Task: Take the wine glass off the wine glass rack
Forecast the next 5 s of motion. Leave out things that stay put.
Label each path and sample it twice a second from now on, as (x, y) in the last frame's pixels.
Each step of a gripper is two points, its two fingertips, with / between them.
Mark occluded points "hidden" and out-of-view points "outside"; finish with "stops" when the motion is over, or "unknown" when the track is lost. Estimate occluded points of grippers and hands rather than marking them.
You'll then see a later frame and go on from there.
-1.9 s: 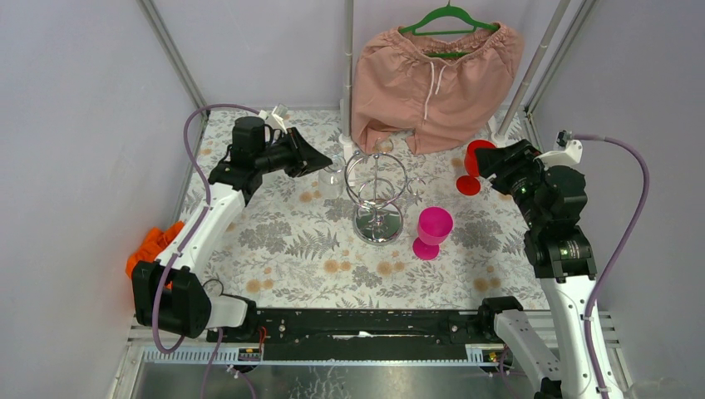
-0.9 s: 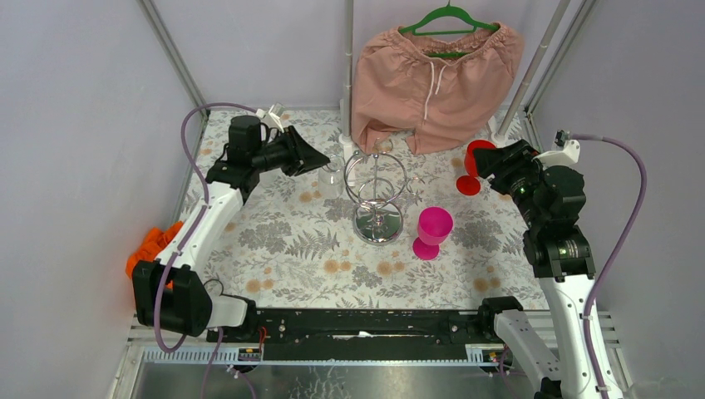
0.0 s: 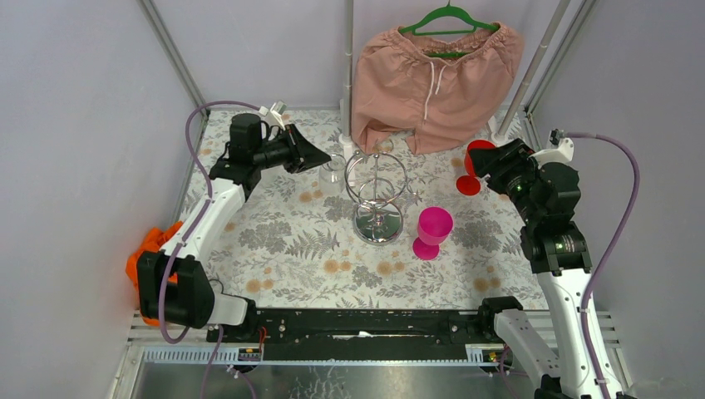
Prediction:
clear wine glass: (332, 171) (333, 165) (334, 163) (334, 162) (334, 161) (333, 161) (332, 165) (326, 162) (321, 144) (331, 108) (359, 97)
robot's left gripper: (331, 159)/(333, 157) (333, 157)/(334, 156) (335, 154)/(336, 154) (332, 156)/(332, 155) (332, 154)/(332, 153) (332, 147)/(332, 147) (331, 150)/(331, 149) (324, 145)/(324, 144) (317, 127)/(317, 126) (314, 91)/(313, 90) (345, 77)/(344, 76)
robot's right gripper: (472, 150)/(486, 160) (471, 151)/(485, 160) (470, 152)/(484, 161) (470, 152)/(483, 162) (468, 152)/(482, 162) (468, 152)/(482, 162) (467, 153)/(481, 163) (467, 155)/(480, 165) (465, 157)/(479, 167) (461, 157)/(474, 167) (451, 145)/(464, 155)

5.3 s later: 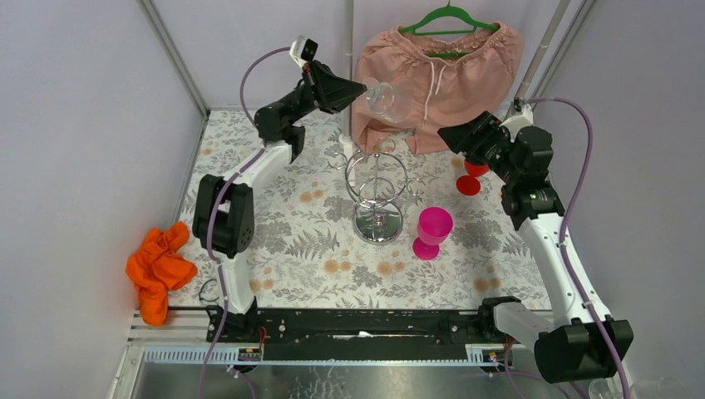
clear wine glass: (384, 100) (389, 99) (390, 97) (395, 97) (401, 95) (405, 93) (414, 95) (419, 97) (420, 98) stops
robot's left gripper: (362, 84)/(361, 84) (365, 84)/(364, 83) (365, 82)/(364, 82) (372, 83)/(371, 83) (376, 81)/(375, 81) (380, 76)/(379, 75) (385, 74)/(384, 74) (391, 80)/(390, 79) (391, 79)/(390, 78) (398, 82)/(385, 77) (396, 87)/(379, 78)
robot's right gripper: (440, 129)/(454, 137) (429, 121)/(432, 125) (435, 108)/(427, 115) (437, 98)/(426, 104) (427, 96)/(415, 102) (428, 95)/(416, 101) (428, 92)/(417, 96) (431, 90)/(421, 92) (429, 91)/(425, 92) (426, 94)/(422, 95) (431, 97)/(427, 97)

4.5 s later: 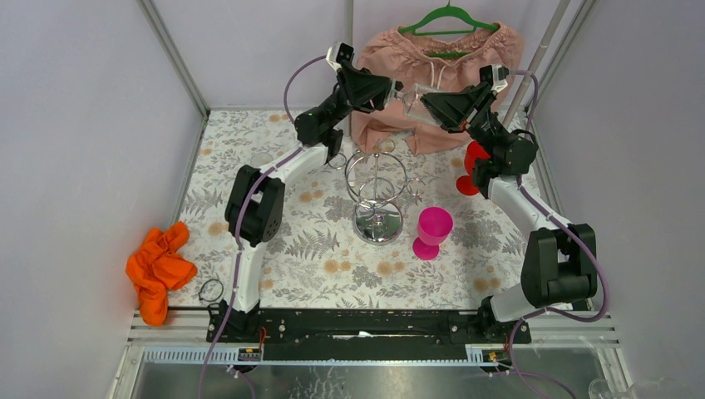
clear wine glass: (421, 101) (421, 104) (420, 108) (419, 113) (423, 115) (431, 110) (437, 110) (399, 89) (336, 116) (295, 149) (276, 183)
robot's left gripper: (398, 82)/(385, 77) (397, 87)/(379, 78) (388, 81)/(376, 73) (388, 75)/(385, 67) (332, 69)/(348, 60) (304, 101)/(325, 93) (265, 115)/(289, 106) (233, 124)/(259, 113) (197, 128)/(225, 111) (196, 127)/(224, 111) (181, 121)/(210, 102)
robot's right gripper: (427, 94)/(423, 95) (431, 96)/(427, 97) (430, 105)/(426, 104) (424, 108)/(421, 108) (422, 112)/(422, 112) (427, 108)/(429, 108) (433, 108)/(437, 108) (390, 86)/(394, 86) (326, 117)/(330, 116) (279, 162)/(283, 160) (263, 197)/(267, 195)

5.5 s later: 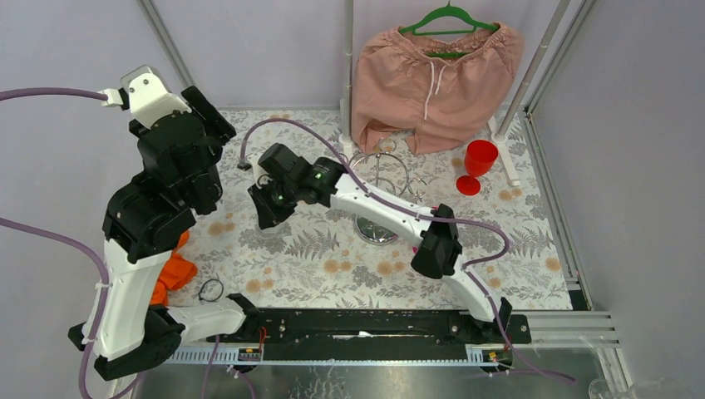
clear wine glass: (268, 214) (276, 228) (287, 226) (295, 225) (308, 220) stops
robot's left gripper: (187, 124)/(216, 107) (195, 130)/(224, 114) (199, 131)/(229, 116) (208, 130)/(237, 116) (213, 130)/(243, 116) (214, 131)/(244, 117) (215, 130)/(246, 116) (216, 131)/(247, 117) (213, 131)/(245, 117) (233, 128)/(265, 116) (248, 125)/(279, 115)
robot's right gripper: (261, 228)/(264, 225) (273, 244)/(276, 240) (285, 235)/(288, 232) (293, 234)/(296, 230) (304, 226)/(307, 223) (305, 228)/(308, 225) (304, 232)/(312, 224) (300, 227)/(311, 216) (298, 197)/(312, 185) (348, 140)/(376, 129) (403, 134)/(437, 133)

